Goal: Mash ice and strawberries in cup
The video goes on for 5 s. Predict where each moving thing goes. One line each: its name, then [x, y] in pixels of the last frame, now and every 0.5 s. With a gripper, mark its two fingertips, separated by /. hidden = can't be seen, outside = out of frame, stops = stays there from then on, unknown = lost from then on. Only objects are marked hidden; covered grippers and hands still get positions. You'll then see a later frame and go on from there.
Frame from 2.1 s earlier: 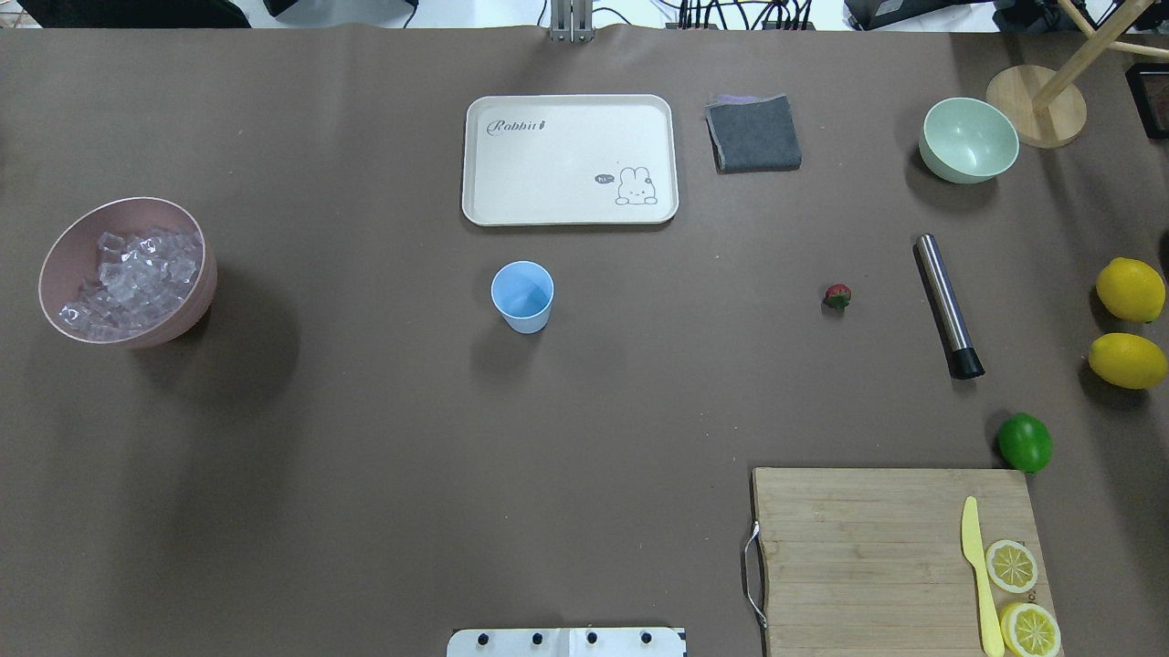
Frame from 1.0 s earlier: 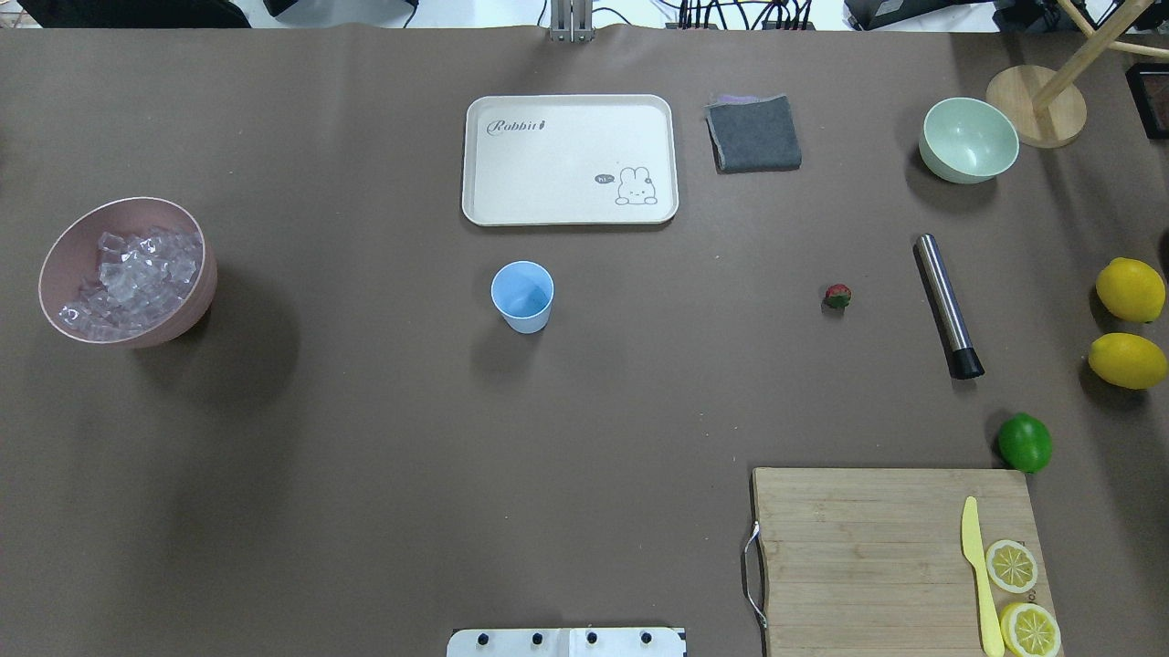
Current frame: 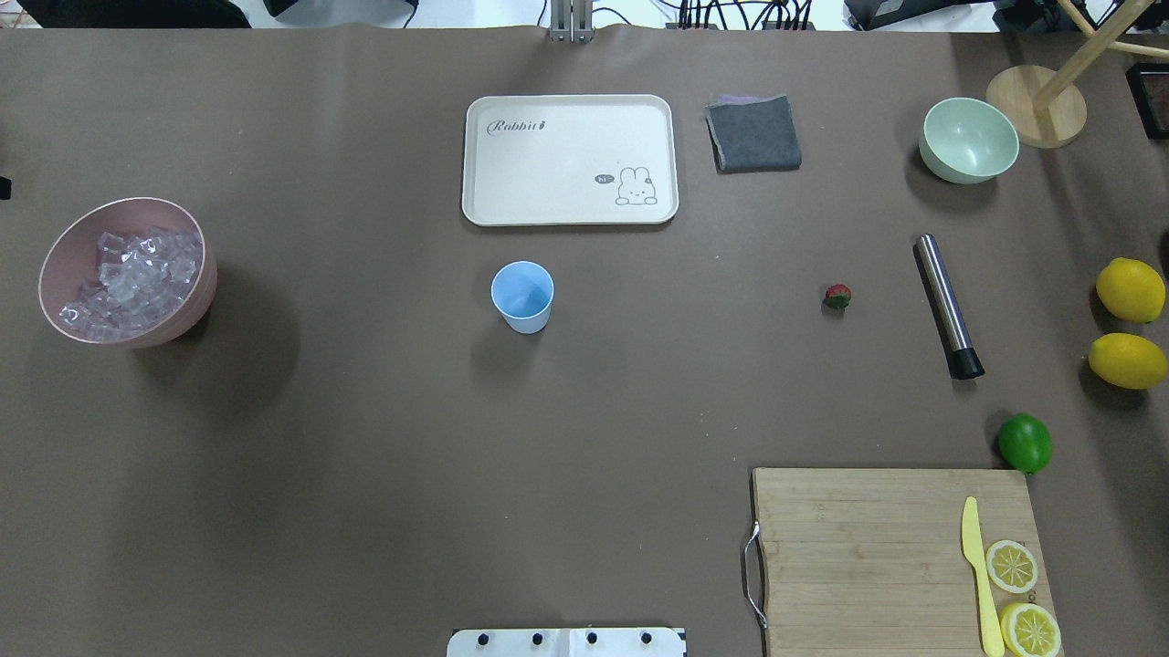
clear ice cube: [122, 287] [122, 287] [122, 287] [122, 287] [122, 287] [122, 287] [122, 287] [122, 287] [122, 283] [109, 222] [127, 172]
robot's left gripper: outside/[8, 192] [17, 215]/[91, 217] [41, 235]/[112, 239] [56, 253]/[125, 258] [75, 270]/[143, 276] [86, 278]/[149, 285] [99, 282]/[146, 287] [103, 284]/[141, 288] [115, 279]/[132, 281] [68, 223]/[85, 225] [118, 154]/[135, 152]

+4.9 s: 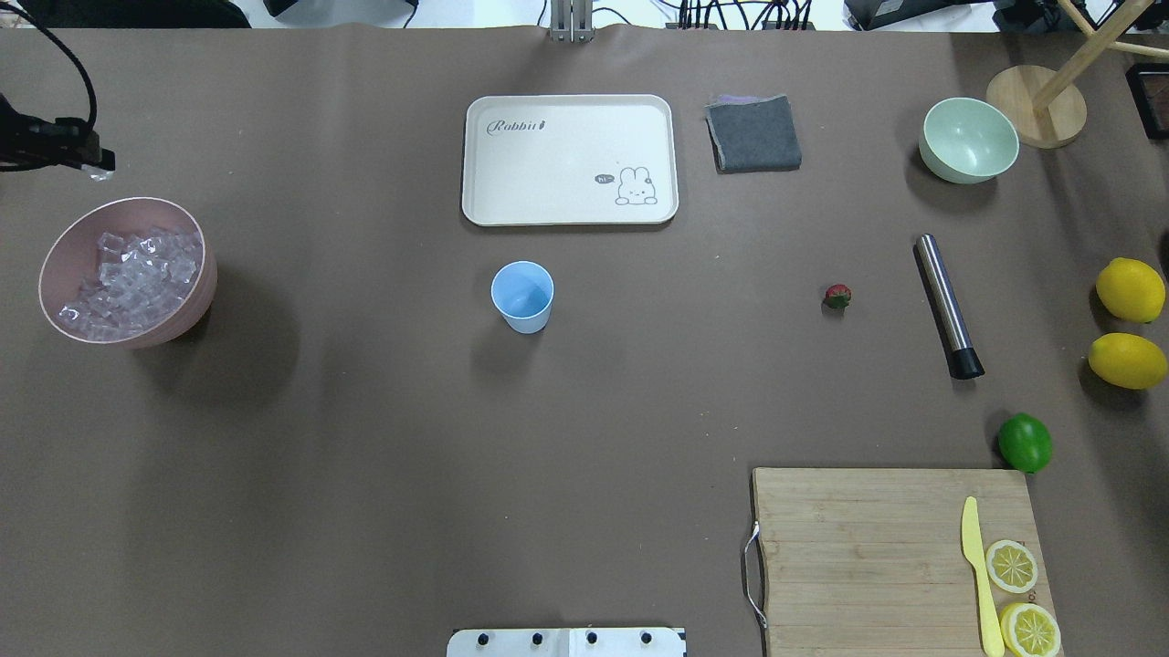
clear ice cube: [99, 170] [297, 186] [440, 250] [504, 266] [518, 279] [522, 284] [521, 292] [520, 301] stops
robot's left gripper: [99, 163]/[116, 162] [293, 175]/[309, 171] [436, 242]/[453, 238] [491, 262]/[507, 259] [507, 273]/[523, 270] [508, 269]/[524, 266] [496, 273]/[536, 265] [459, 246]/[528, 234] [299, 176]/[377, 176] [105, 140]/[187, 152] [36, 160]/[121, 168]

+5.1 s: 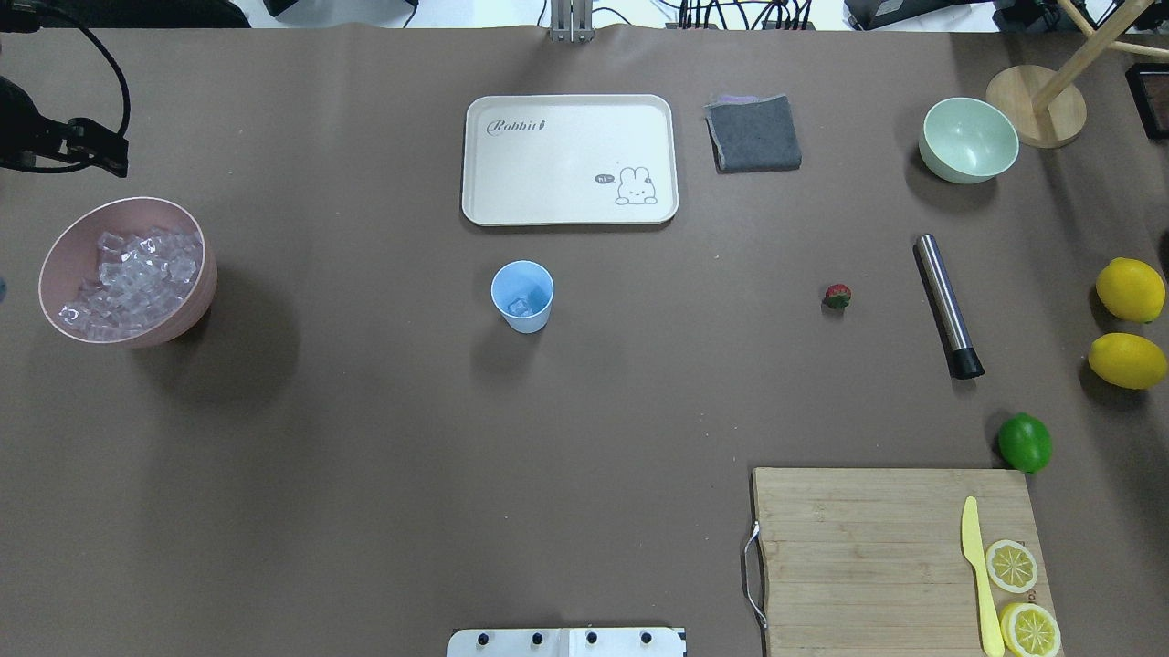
robot's left gripper: [35, 163]/[120, 170] [24, 185]/[109, 185] [79, 223]/[159, 218] [110, 243]/[185, 237] [113, 254]/[183, 249] [114, 261]/[169, 258] [113, 262]/[168, 260] [121, 262]/[170, 261] [130, 269]/[169, 268] [130, 271]/[168, 270] [138, 271]/[159, 271]

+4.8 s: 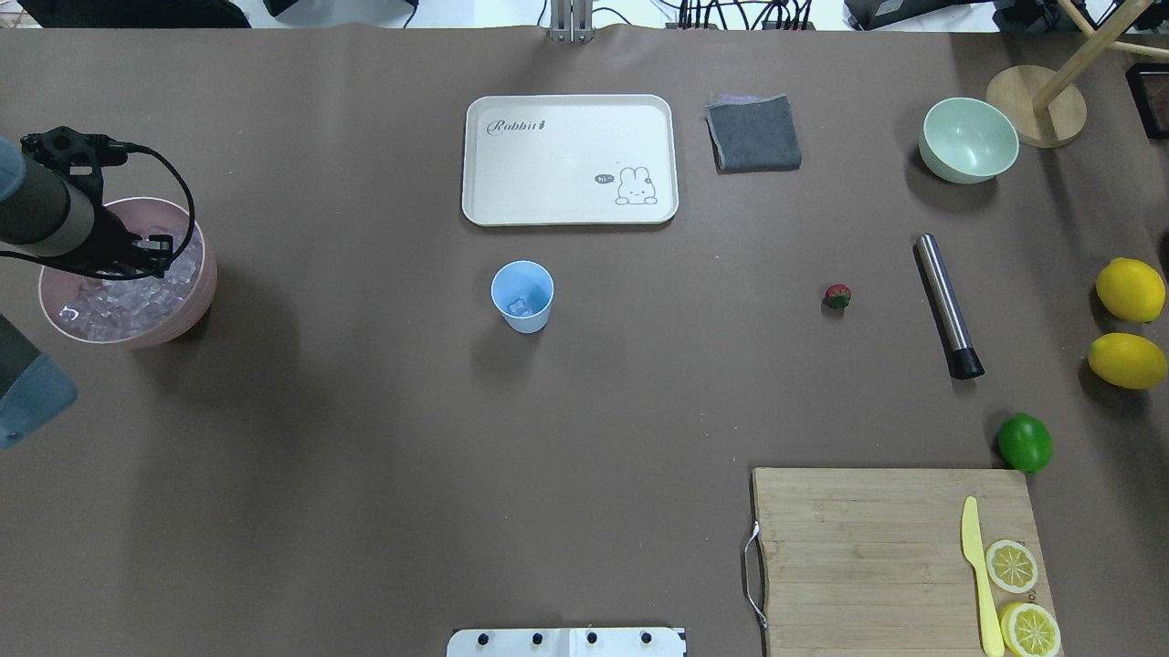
clear ice cube: [152, 272] [126, 244] [105, 199] [257, 184] [395, 204] [466, 248] [519, 284] [519, 294] stops
robot's left gripper: [134, 271]/[163, 271] [133, 261]/[154, 261] [87, 195]/[108, 195] [242, 153]/[262, 148] [427, 221]/[447, 216] [490, 268]/[508, 265] [501, 277]/[519, 274] [506, 281]/[526, 279] [470, 268]/[539, 258] [342, 206]/[419, 205] [137, 174]/[218, 191]

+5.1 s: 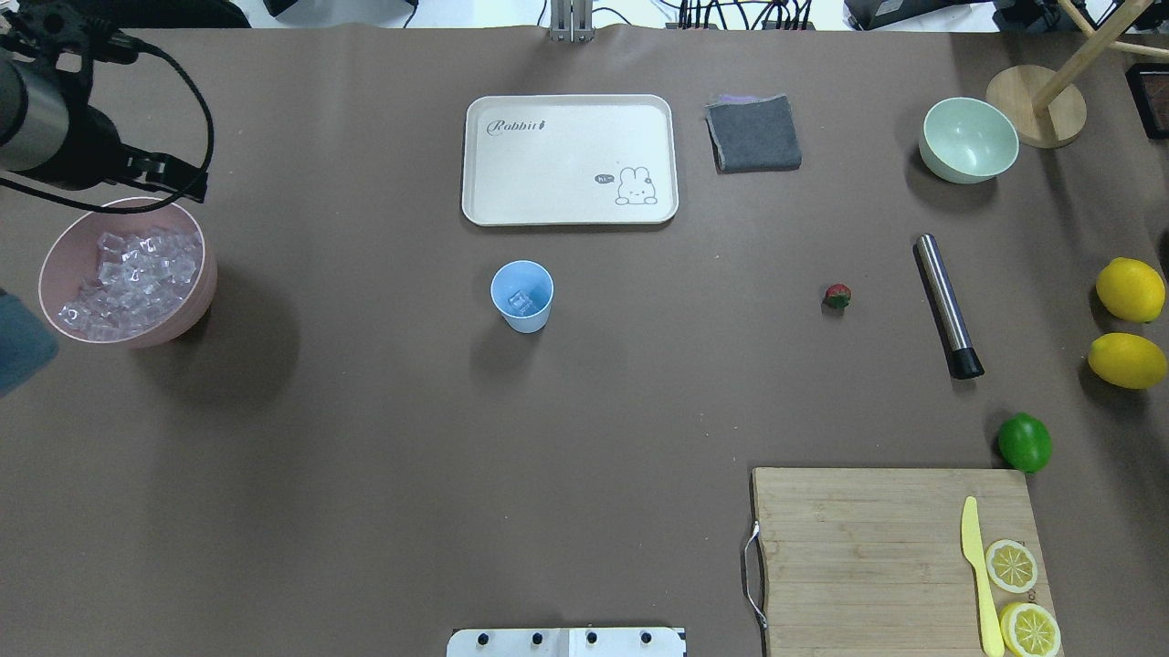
robot's left gripper: [119, 177]/[200, 195] [49, 218]/[130, 228] [58, 235]/[135, 244] [68, 238]/[135, 267] [70, 259]/[125, 300] [51, 280]/[100, 322] [32, 267]/[77, 309] [39, 264]/[82, 304] [45, 270]/[82, 304] [49, 272]/[85, 306] [53, 281]/[88, 314]

